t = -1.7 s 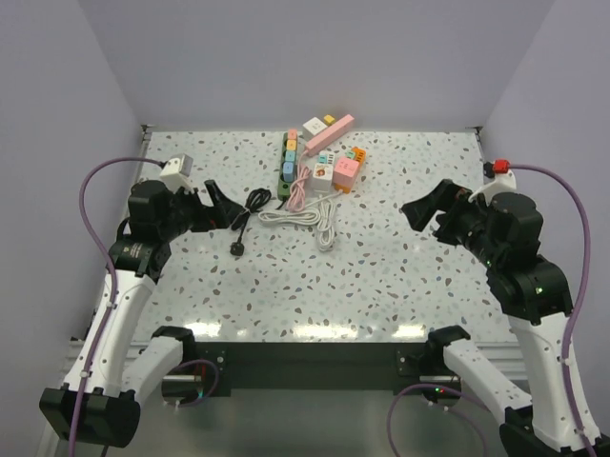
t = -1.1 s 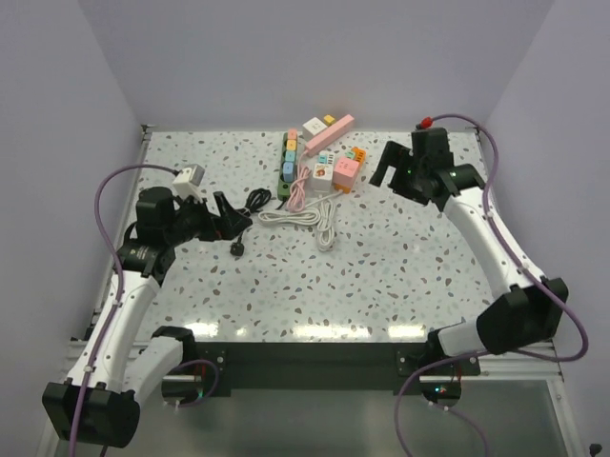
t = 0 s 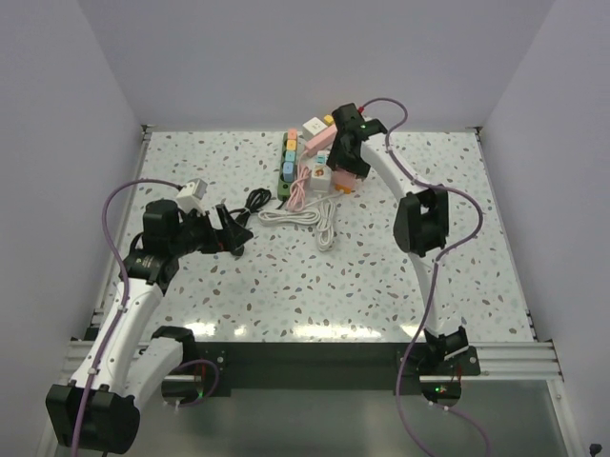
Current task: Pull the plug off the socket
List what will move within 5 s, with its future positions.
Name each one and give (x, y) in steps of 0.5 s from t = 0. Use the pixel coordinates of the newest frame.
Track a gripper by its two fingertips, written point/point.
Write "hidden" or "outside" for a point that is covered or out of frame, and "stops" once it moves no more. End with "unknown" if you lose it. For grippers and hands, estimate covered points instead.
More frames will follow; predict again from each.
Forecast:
orange power strip: (350, 170) (351, 201) (353, 232) (354, 256) (345, 233) (354, 261) (357, 265) (358, 258) (363, 251) (342, 253) (323, 257)
pink cube plug: (346, 172) (353, 206) (360, 240) (365, 268) (358, 251) (370, 277) (373, 280) (372, 272) (374, 266) (356, 267) (339, 269)
small green plug: hidden hidden hidden (357, 246) (355, 227) (365, 252) (369, 255) (370, 248) (373, 242) (351, 245) (331, 248)
white power strip: (323, 173) (327, 196) (330, 219) (332, 239) (320, 239) (324, 243) (337, 233) (365, 198) (369, 168) stops
white cube plug with picture: (320, 177) (325, 201) (330, 225) (332, 247) (321, 247) (327, 251) (344, 241) (369, 202) (369, 170) stops
small teal plug: (322, 159) (325, 183) (328, 206) (329, 228) (317, 228) (319, 232) (332, 224) (362, 186) (366, 155) stops
robot's left gripper: (227, 235)/(252, 233) (228, 235)/(253, 234) (250, 249)/(272, 248) (266, 254)/(289, 253) (275, 251)/(298, 252) (303, 266)/(316, 270) (326, 268)/(344, 268) (349, 222)/(366, 217) (326, 176)/(341, 168) (288, 208)/(310, 204) (298, 241)/(320, 235)
robot's right gripper: (336, 169)/(357, 176) (342, 189)/(362, 193) (360, 270)/(380, 269) (352, 269)/(372, 269) (350, 250)/(367, 254) (368, 284)/(385, 288) (366, 282)/(383, 288) (365, 273)/(383, 279) (365, 267)/(384, 273) (351, 267)/(370, 269) (332, 272)/(346, 273)

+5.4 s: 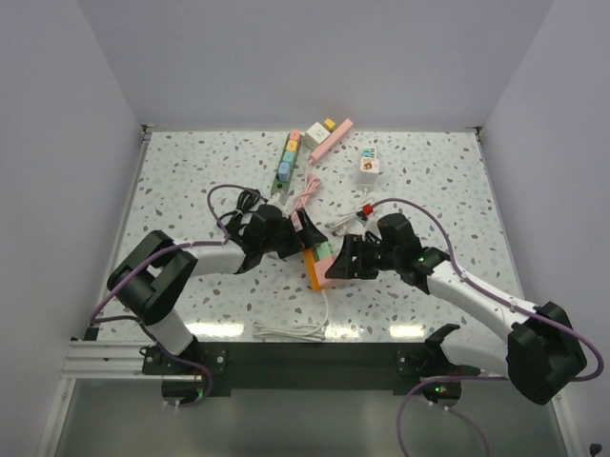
orange power strip: (315, 262) (314, 264) (309, 267) (306, 276) (305, 282) (306, 281) (306, 279) (307, 277) (307, 277) (306, 276) (296, 269)
pink cube plug: (330, 272) (329, 275) (344, 266) (376, 272) (379, 285) (344, 307) (340, 303) (336, 296) stops
small green plug: (322, 251) (322, 254) (317, 258) (313, 272) (311, 280) (313, 279) (314, 278) (316, 276) (329, 275) (350, 272) (363, 299)
robot's left gripper: (305, 247)/(327, 239) (316, 247)/(323, 243) (309, 248)/(317, 246) (314, 255)/(321, 254) (312, 263)/(318, 263) (314, 262)/(321, 262) (316, 262)/(322, 262) (315, 260)/(321, 259) (314, 257)/(321, 257) (313, 258)/(320, 257) (309, 255)/(316, 255)
robot's right gripper: (326, 274)/(340, 274) (326, 278)/(340, 277) (342, 272)/(359, 268) (380, 261)/(403, 261) (372, 295)/(394, 296) (335, 310)/(354, 309) (327, 297)/(352, 294) (309, 277)/(325, 277) (310, 278)/(317, 278) (343, 273)/(351, 273) (349, 296)/(373, 297)

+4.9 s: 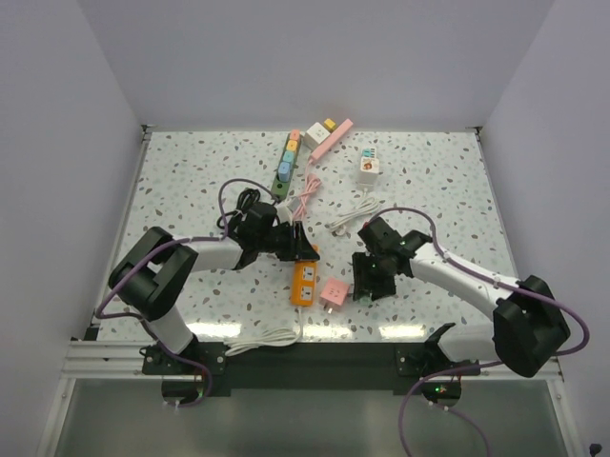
orange power strip: (304, 275) (266, 245) (181, 251) (165, 245) (165, 244) (165, 244) (146, 234) (135, 227) (129, 220) stops
small green plug: (365, 293) (357, 322) stops
white power strip: (369, 168) (369, 168) (369, 168) (369, 168) (369, 168) (369, 168) (369, 168) hidden hidden hidden (347, 185)
small teal plug: (366, 154) (366, 154) (366, 154) (366, 154) (366, 154) (366, 154) (366, 154) hidden hidden hidden (344, 174)
robot's left gripper: (311, 256)/(318, 256) (270, 229)/(279, 227) (152, 239)/(161, 232) (139, 241)/(163, 226) (191, 219)/(223, 211) (227, 295)/(259, 296) (222, 289)/(227, 289) (184, 251)/(195, 248) (196, 214)/(229, 206) (223, 231)/(254, 226) (227, 236)/(257, 232)
robot's right gripper: (354, 297)/(370, 298) (339, 277)/(369, 278) (328, 271)/(358, 272) (313, 256)/(343, 256) (312, 256)/(342, 255) (321, 267)/(351, 267) (321, 269)/(350, 270) (319, 265)/(349, 266) (342, 198)/(372, 206) (334, 214)/(354, 222) (323, 233)/(325, 233)

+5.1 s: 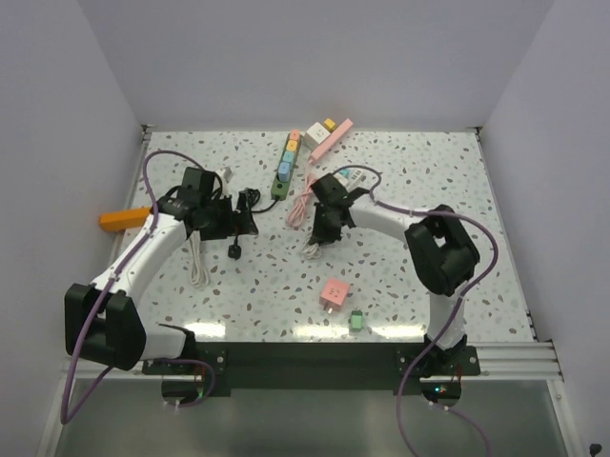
white power strip: (347, 185) (281, 240) (276, 244) (281, 245) (292, 255) (281, 261) (278, 261) (281, 261) (278, 259) stops
white cube plug with picture: hidden (272, 246) (272, 248) (280, 252) (298, 263) (294, 268) (293, 269) (298, 270) (295, 267) stops
small teal plug: (344, 174) hidden (277, 230) hidden hidden hidden hidden hidden hidden (361, 293) (362, 295)
robot's left gripper: (227, 236)/(257, 231) (230, 242)/(259, 238) (217, 235)/(247, 229) (213, 236)/(244, 230) (231, 234)/(259, 228) (261, 238)/(284, 229) (276, 243)/(283, 239) (282, 244)/(289, 240) stops
robot's right gripper: (312, 244)/(315, 244) (264, 296)/(291, 294) (261, 227)/(291, 228) (271, 238)/(280, 238) (286, 251)/(295, 250) (278, 256)/(286, 255) (276, 255)/(284, 255) (299, 243)/(306, 243) (338, 244)/(347, 244) (330, 266)/(362, 268) (290, 260)/(316, 264)

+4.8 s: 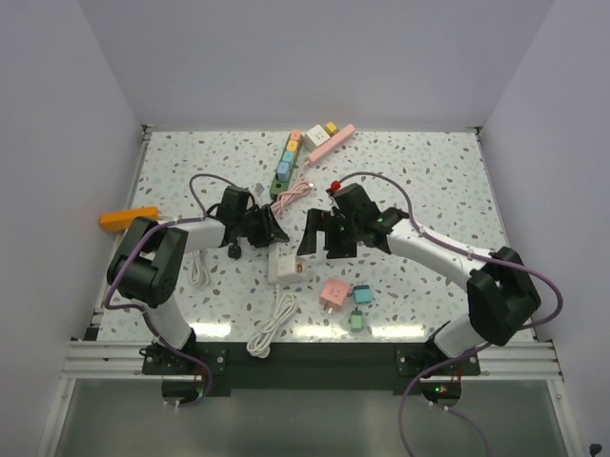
white power strip: (275, 258) (273, 259) (275, 261) (282, 260) (282, 244) (220, 220) (176, 205) stops
white cube plug with picture: (293, 268) (289, 267) (290, 267) (304, 261) (345, 252) (360, 253) (359, 252) (360, 257) (365, 273) stops
robot's left gripper: (280, 242)/(288, 238) (279, 243)/(287, 239) (279, 255)/(293, 249) (287, 258)/(294, 255) (283, 257)/(291, 254) (209, 192)/(219, 188) (166, 207)/(176, 203) (156, 209)/(185, 197) (164, 201)/(194, 187) (206, 222)/(232, 210) (207, 227)/(233, 216)
robot's right gripper: (299, 253)/(326, 256) (279, 276)/(294, 278) (277, 273)/(293, 276) (285, 272)/(302, 274) (335, 249)/(353, 251) (350, 264)/(371, 265) (342, 255)/(362, 255) (346, 254)/(373, 254) (337, 230)/(368, 233) (293, 195)/(317, 205) (290, 182)/(304, 192)

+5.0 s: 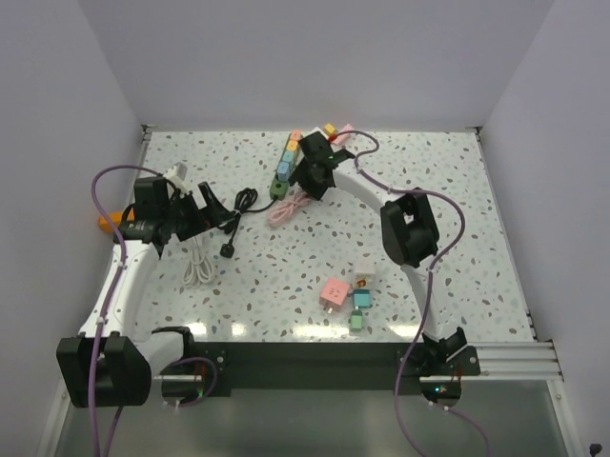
pink power strip: (332, 146) (328, 151) (312, 209) (290, 268) (284, 283) (295, 293) (288, 297) (281, 298) (284, 294) (283, 290) (277, 290)
plain white cube plug: (316, 139) (313, 148) (295, 207) (270, 267) (264, 283) (278, 291) (277, 292) (274, 292) (271, 291) (266, 291) (258, 294)
small yellow plug: (329, 129) (326, 135) (307, 192) (277, 246) hidden hidden (280, 268) (280, 269) (278, 271) (272, 271) (262, 272)
robot's left gripper: (207, 227)/(233, 216) (208, 231)/(234, 219) (217, 234)/(240, 223) (221, 243)/(244, 232) (196, 233)/(223, 219) (187, 238)/(214, 220) (217, 251)/(239, 237) (251, 262)/(269, 255) (272, 263)/(273, 263) (280, 269)/(280, 269) (249, 218)/(249, 218)
robot's right gripper: (292, 186)/(307, 196) (301, 199)/(309, 203) (308, 257)/(309, 257) (282, 335)/(306, 328) (240, 274)/(270, 262) (263, 283)/(284, 274) (281, 280)/(300, 282) (275, 282)/(290, 286) (278, 274)/(299, 279) (285, 262)/(312, 265) (268, 278)/(292, 277)

